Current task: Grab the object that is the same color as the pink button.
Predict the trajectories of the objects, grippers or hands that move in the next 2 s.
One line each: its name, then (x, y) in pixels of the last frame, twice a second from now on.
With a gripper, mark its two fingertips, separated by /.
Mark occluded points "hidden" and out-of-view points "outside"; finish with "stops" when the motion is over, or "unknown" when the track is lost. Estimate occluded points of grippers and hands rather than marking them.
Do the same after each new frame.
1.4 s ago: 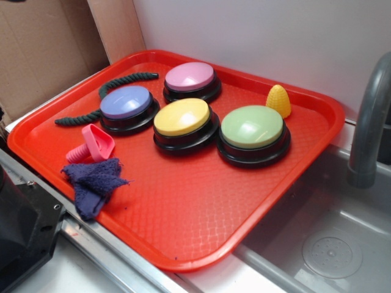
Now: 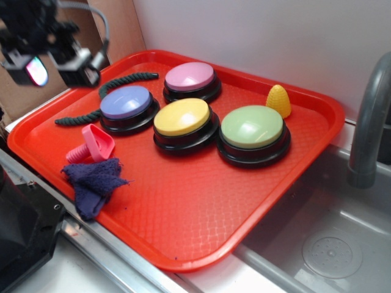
pink plastic toy screw: (93, 146) (92, 146) (92, 146) (90, 148) (87, 151)
robot's right gripper: (44, 84)/(86, 85) (65, 125)/(107, 127) (81, 141)/(120, 144) (86, 146)/(117, 148) (94, 148)/(112, 148)

